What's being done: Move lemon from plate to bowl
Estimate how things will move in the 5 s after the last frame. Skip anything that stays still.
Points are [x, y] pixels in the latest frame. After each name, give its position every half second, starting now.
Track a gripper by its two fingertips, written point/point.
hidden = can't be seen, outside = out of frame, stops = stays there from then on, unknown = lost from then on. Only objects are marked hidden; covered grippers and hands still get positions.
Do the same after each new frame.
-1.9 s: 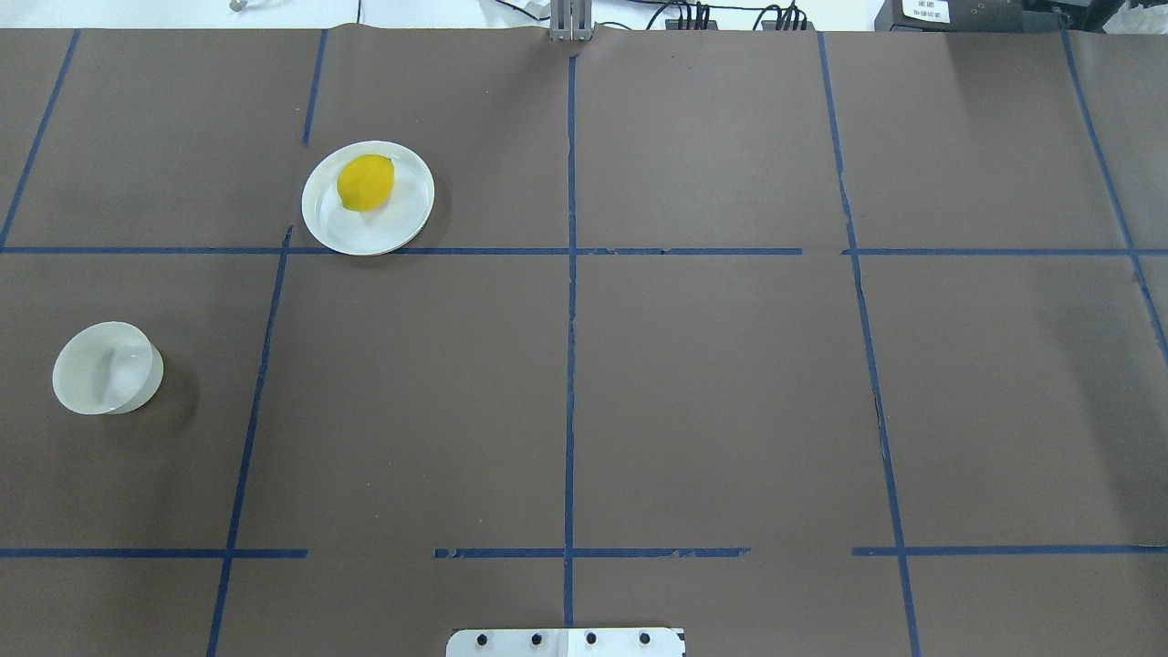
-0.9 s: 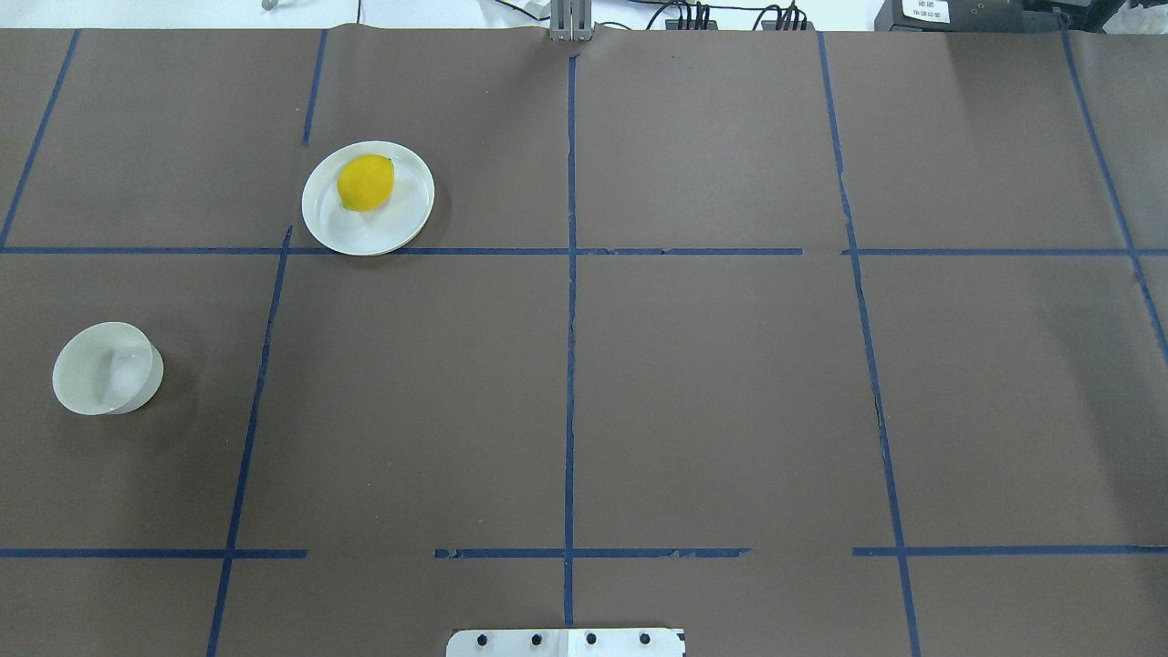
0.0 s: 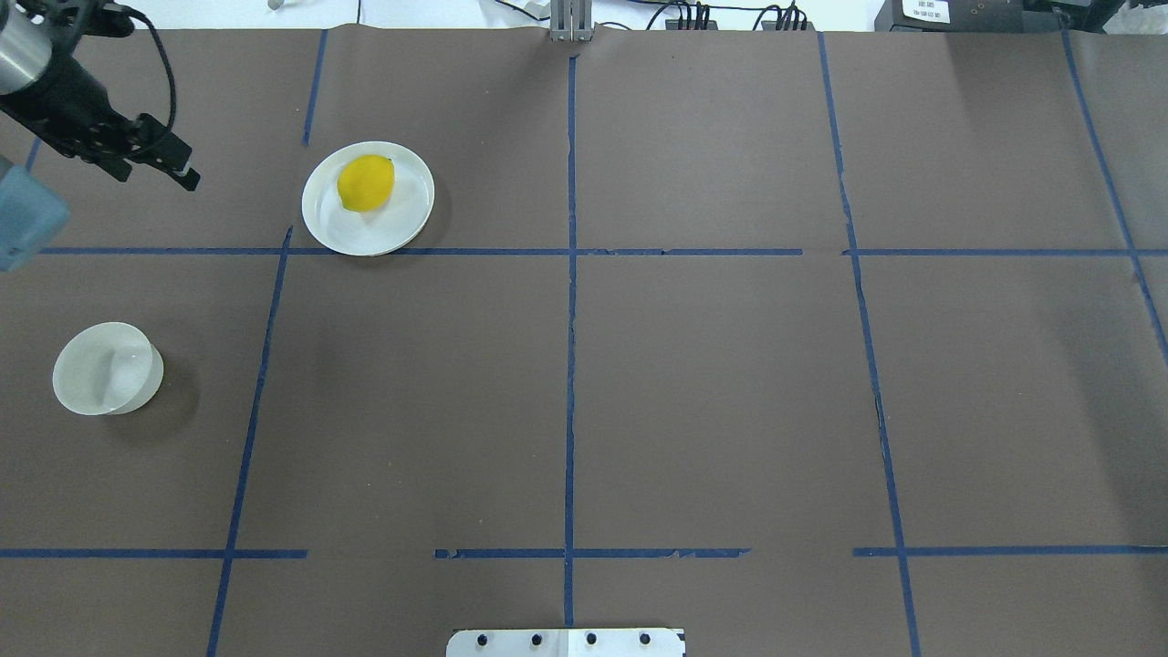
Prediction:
yellow lemon: [365, 183] [365, 183] [365, 183] [365, 183] [365, 183] [361, 176] [349, 161] [279, 191] [192, 236] [107, 294] [75, 346]
black robot gripper: [122, 175]/[192, 184] [209, 170]/[280, 175] [271, 168]/[343, 172] [294, 175]/[363, 178] [317, 181]/[382, 184] [327, 178]/[389, 183] [319, 162]/[377, 169] [250, 193]/[308, 201] [162, 238]/[222, 245] [78, 298]/[139, 302] [44, 349]/[108, 353]

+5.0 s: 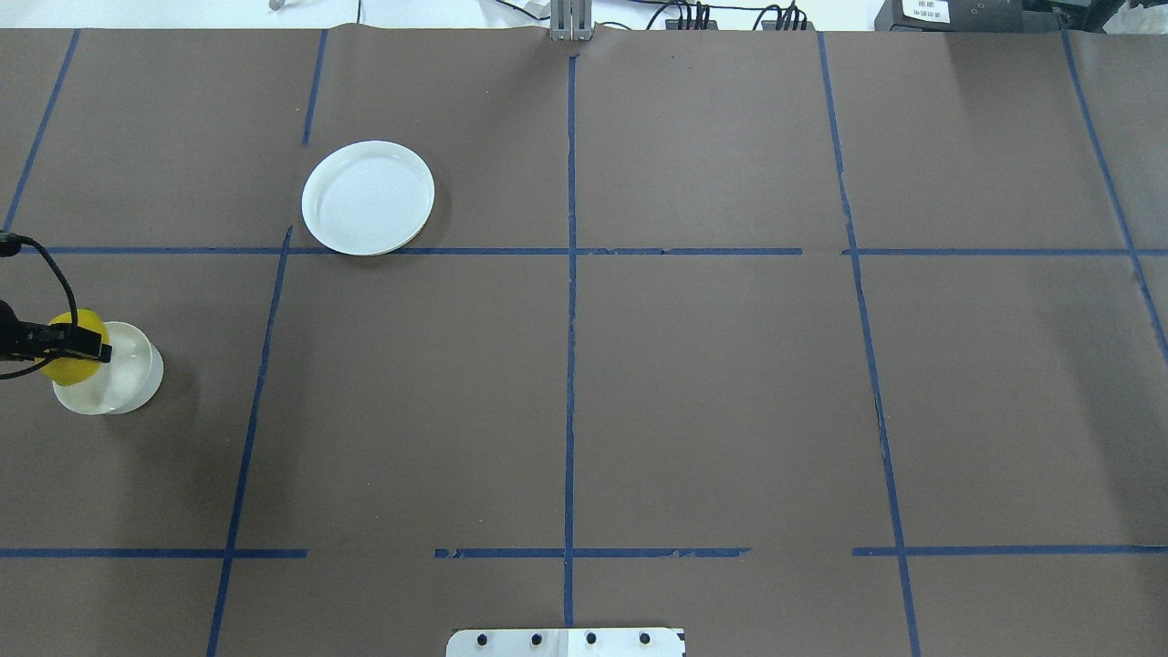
yellow lemon: [75, 347] [83, 357] [93, 362] [103, 368] stops
black robot gripper: [44, 350]/[108, 354] [52, 361]/[116, 364] [33, 346]/[85, 351] [11, 330]/[51, 335] [0, 321]/[33, 327] outside outside outside outside outside outside

